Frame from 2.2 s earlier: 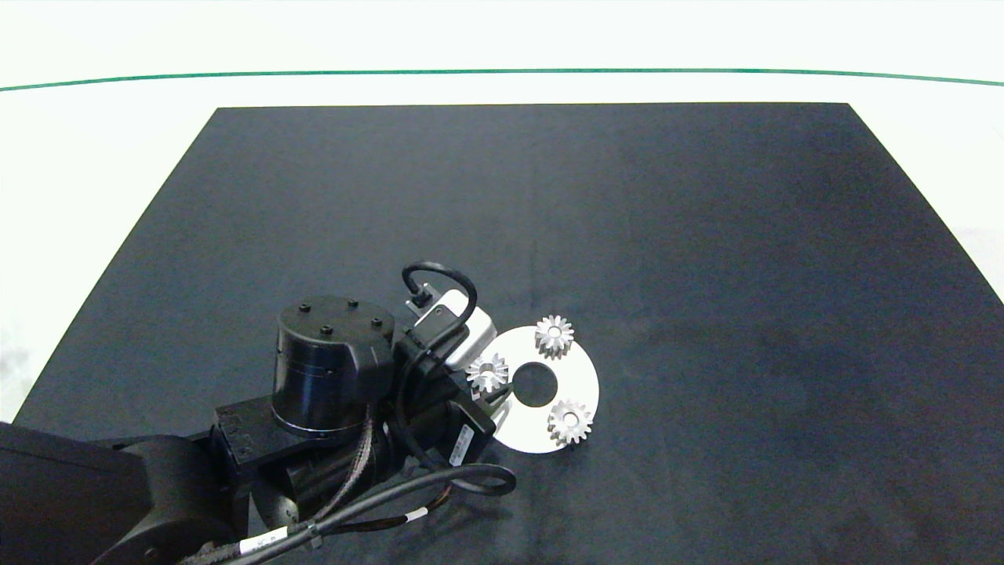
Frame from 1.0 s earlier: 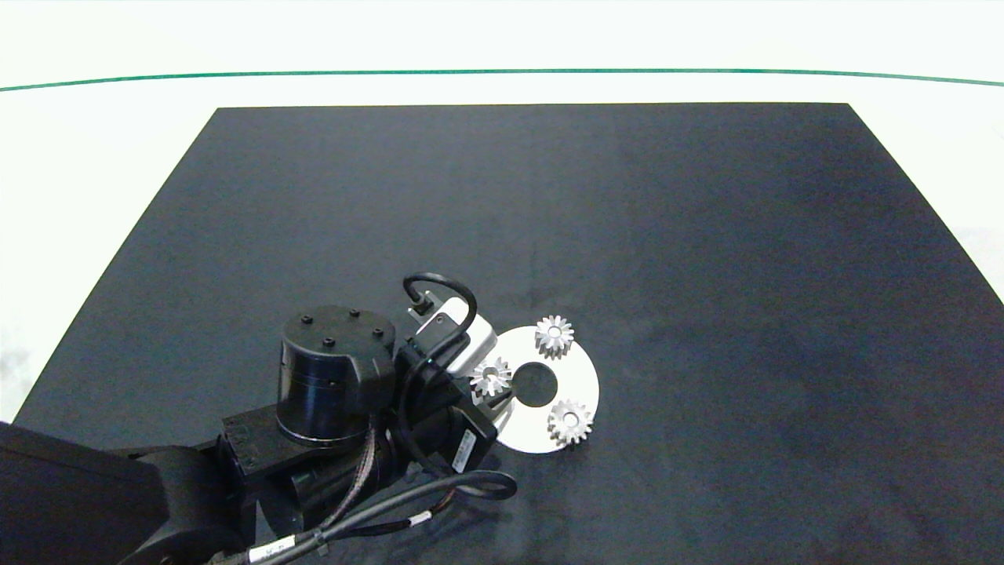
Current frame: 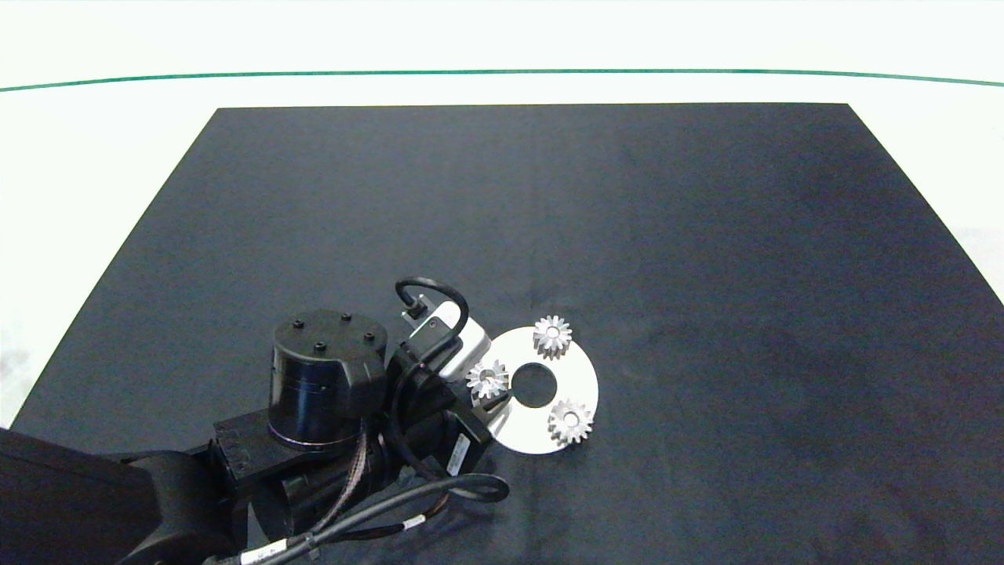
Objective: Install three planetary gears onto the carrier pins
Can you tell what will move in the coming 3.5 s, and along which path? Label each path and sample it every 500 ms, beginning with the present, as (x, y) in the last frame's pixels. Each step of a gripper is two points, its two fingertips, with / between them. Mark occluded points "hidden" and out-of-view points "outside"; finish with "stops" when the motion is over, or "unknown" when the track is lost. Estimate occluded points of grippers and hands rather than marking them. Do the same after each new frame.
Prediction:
robot's left gripper: (483, 375)/(487, 379) (479, 376)/(483, 380) (477, 374)/(481, 378) (454, 348)/(514, 405) (451, 346)/(518, 408) (434, 338)/(503, 399) (325, 333)/(402, 386) (180, 367)/(278, 413)

